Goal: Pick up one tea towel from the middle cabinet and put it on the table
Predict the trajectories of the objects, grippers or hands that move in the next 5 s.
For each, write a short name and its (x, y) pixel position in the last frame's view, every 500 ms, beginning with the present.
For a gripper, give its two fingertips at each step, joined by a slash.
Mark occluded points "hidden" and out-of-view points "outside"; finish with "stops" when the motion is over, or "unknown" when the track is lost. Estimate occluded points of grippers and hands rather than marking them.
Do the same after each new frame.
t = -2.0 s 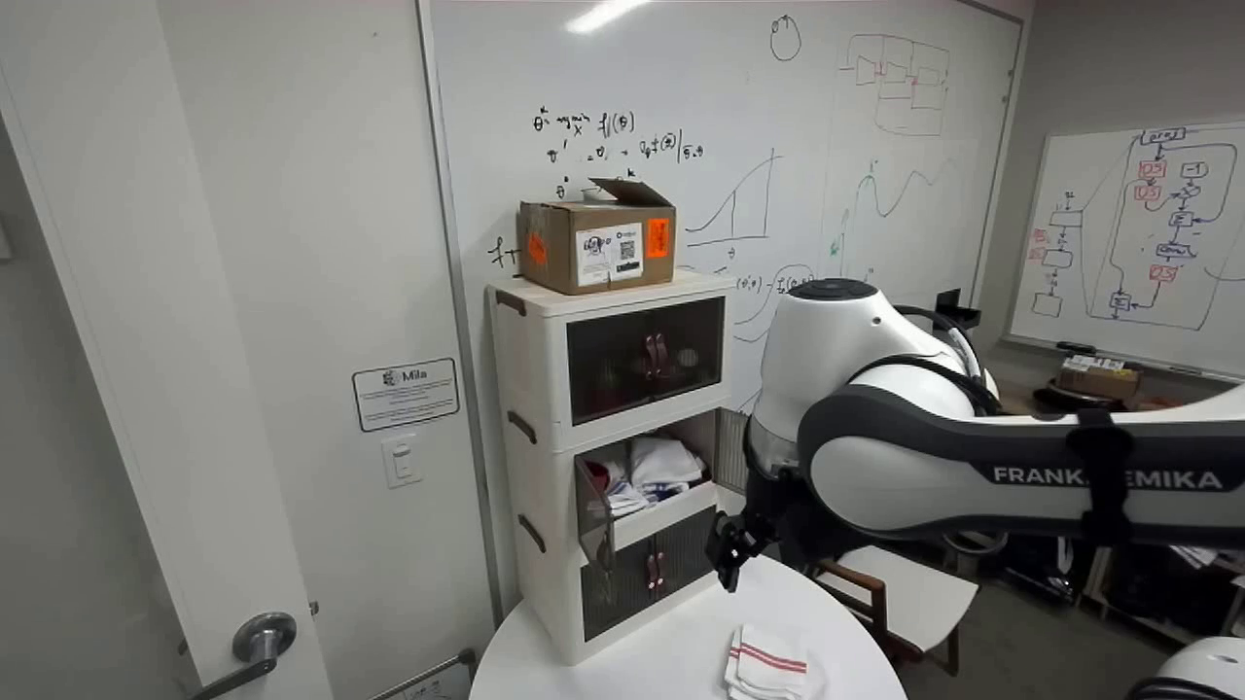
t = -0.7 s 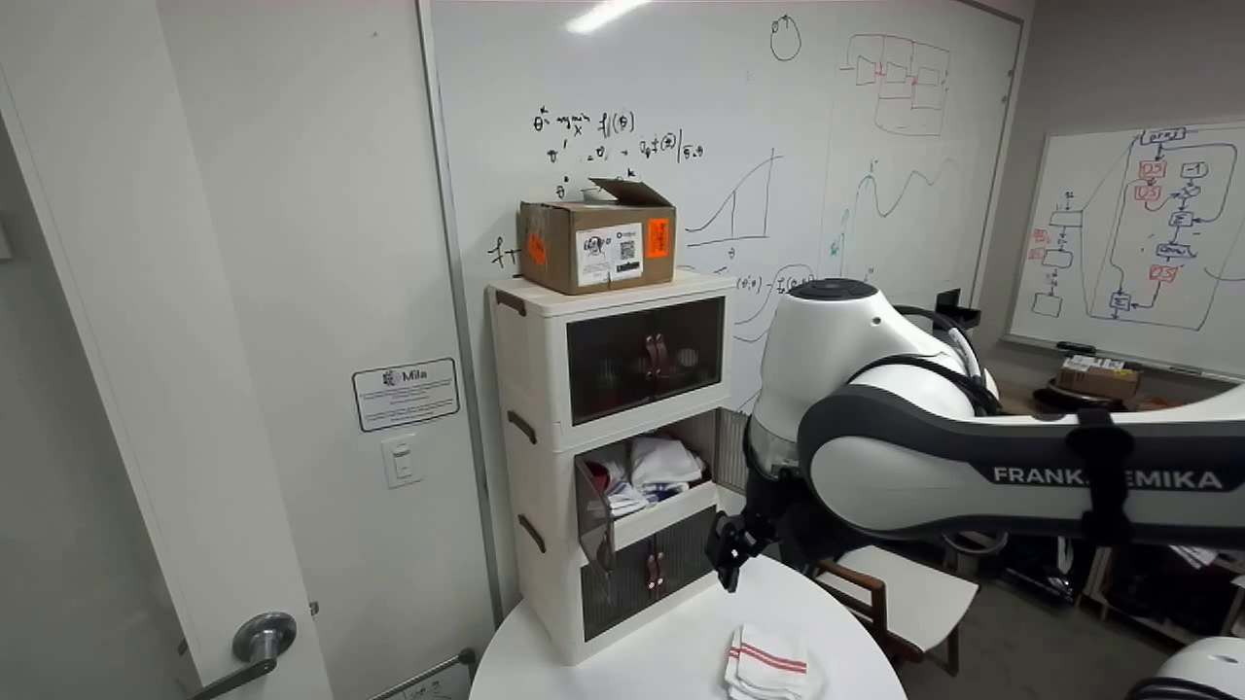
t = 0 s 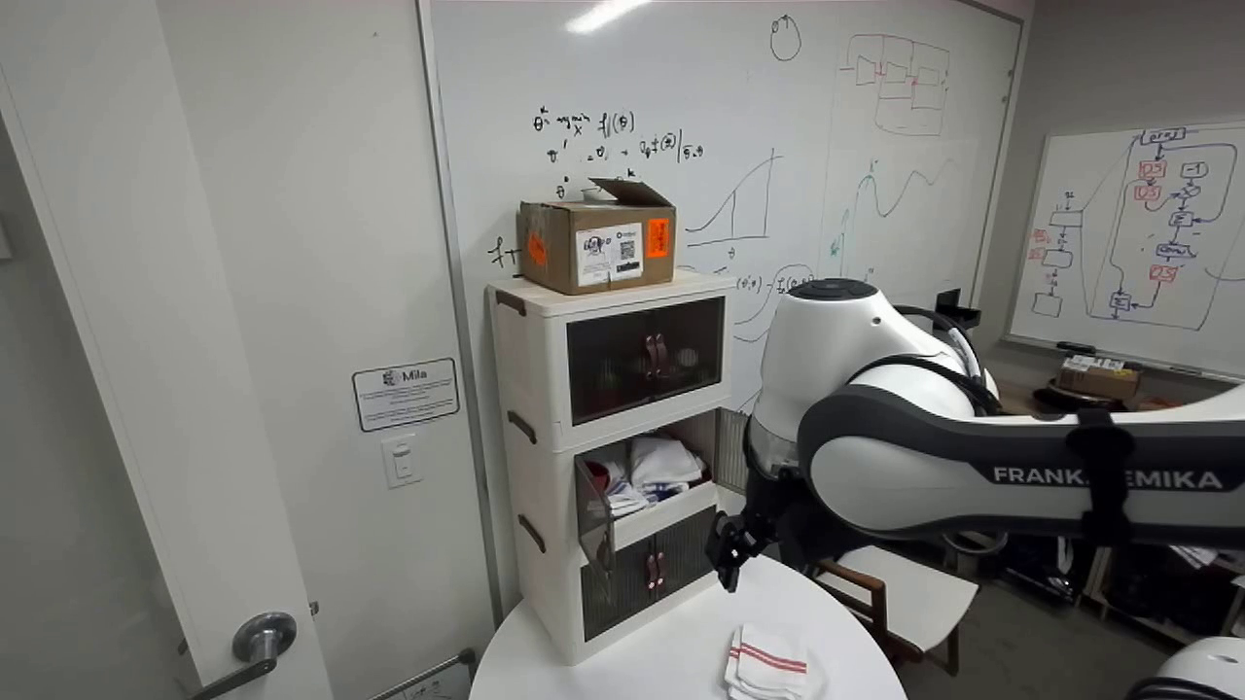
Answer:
gripper: (794, 562)/(729, 582) (794, 562)/(729, 582) (794, 562)/(729, 582) (794, 562)/(729, 582) (732, 454)/(674, 473) (714, 433)/(657, 450) (714, 434)/(658, 452) (703, 410)/(656, 441) (697, 449)/(659, 484) (693, 470)/(657, 506) (693, 469)/(658, 505)

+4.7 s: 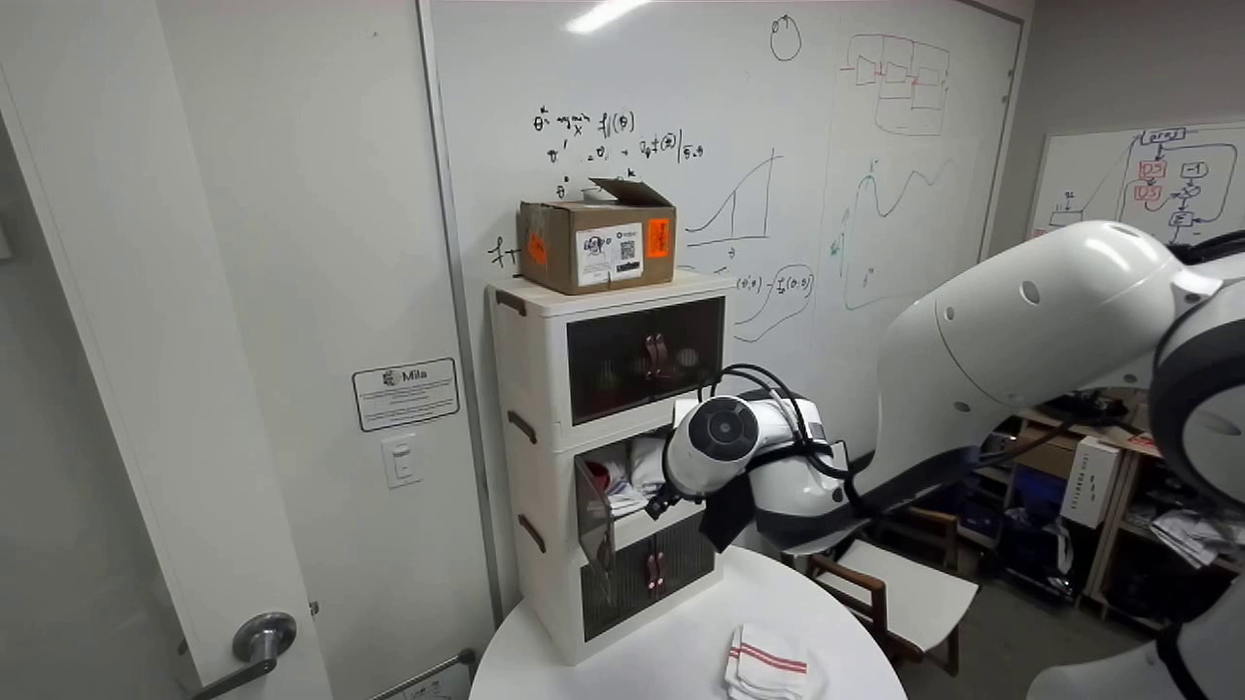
gripper: (693, 469)/(657, 505) (696, 468)/(661, 505) (712, 462)/(681, 498) (705, 497)/(674, 527) (665, 483)/(636, 511) (664, 473)/(635, 496) (669, 469)/(641, 492) (670, 460)/(651, 490) (671, 447)/(658, 479) (672, 442)/(662, 475) (667, 451)/(663, 466)

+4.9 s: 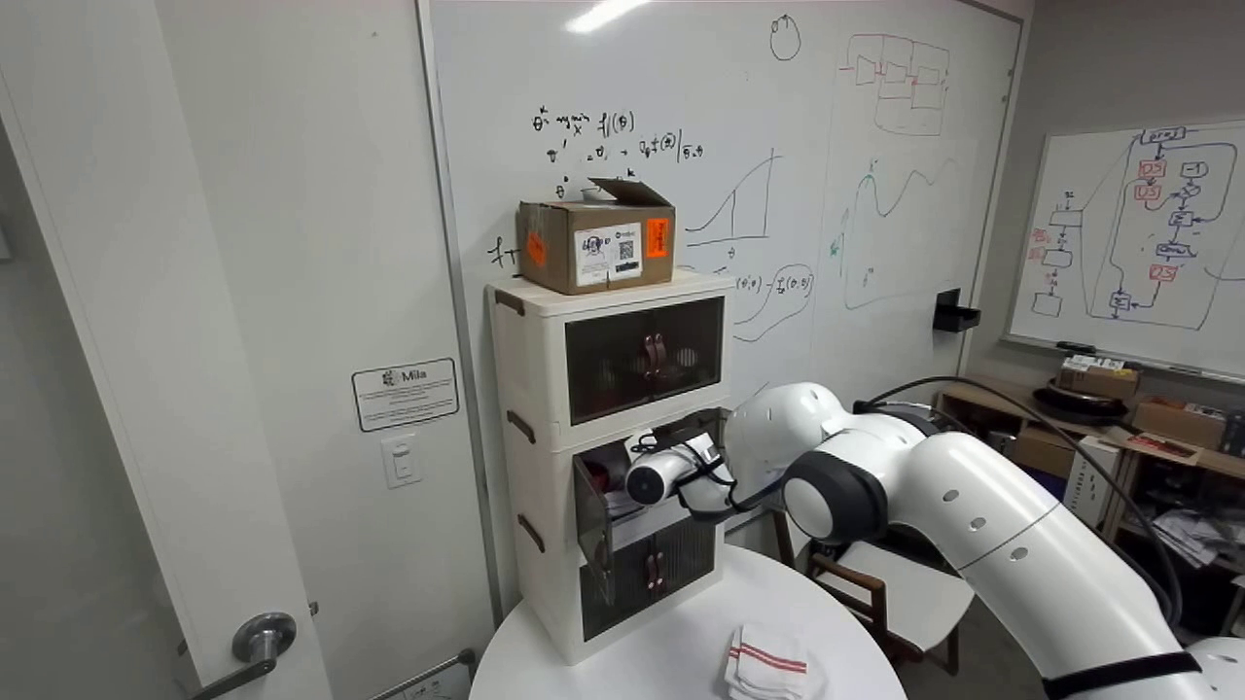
white tea towel with blue stripes: hidden hidden hidden (661, 465) (683, 462) (733, 476) (790, 531) (828, 594) (855, 649) (848, 661) (836, 671)
gripper: (668, 450)/(664, 467) (657, 466)/(656, 467) (660, 441)/(659, 442) (674, 427)/(673, 428) (695, 406)/(694, 407) (747, 415)/(746, 416) (810, 465)/(809, 465) (852, 538)/(851, 539) (863, 579)/(862, 579) (829, 579)/(829, 580) (852, 580)/(851, 581)

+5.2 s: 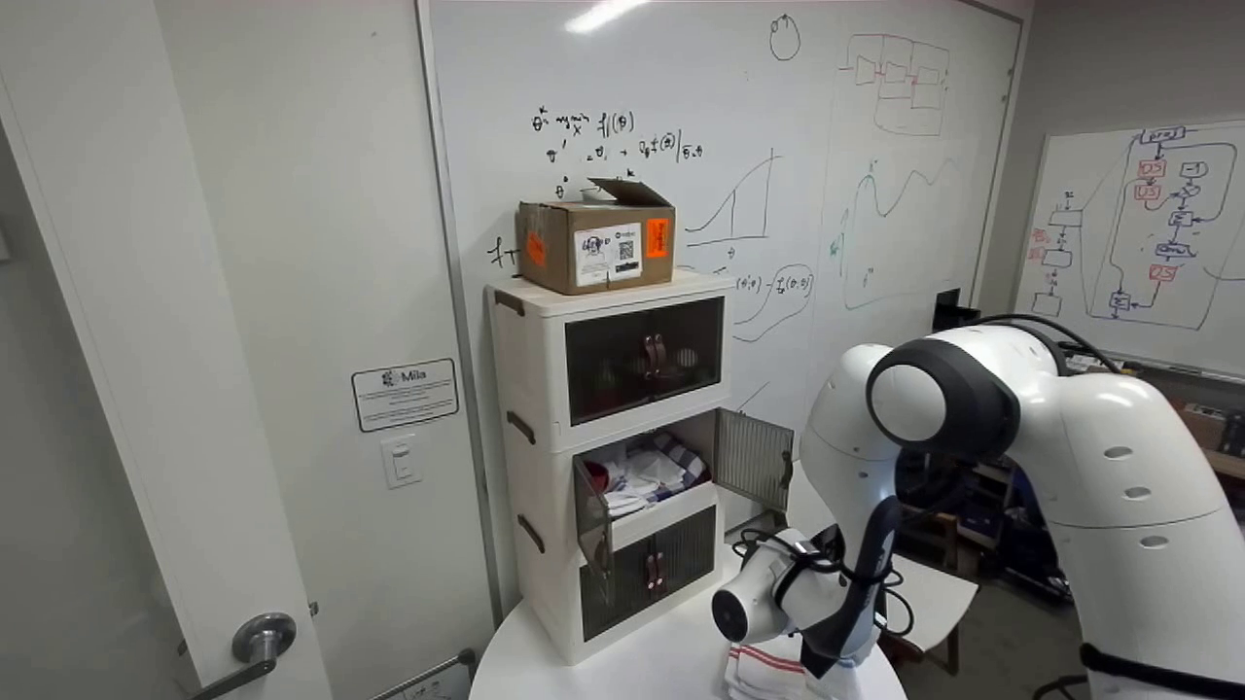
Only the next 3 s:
white tea towel with blue stripes: (827, 675) (764, 677) (735, 679) (714, 679) stops
gripper: (840, 584)/(839, 585) (768, 608)/(768, 609) (729, 618)/(720, 629) (709, 590)/(679, 613) (703, 571)/(668, 595) (720, 584)/(686, 610) (738, 555)/(693, 571)

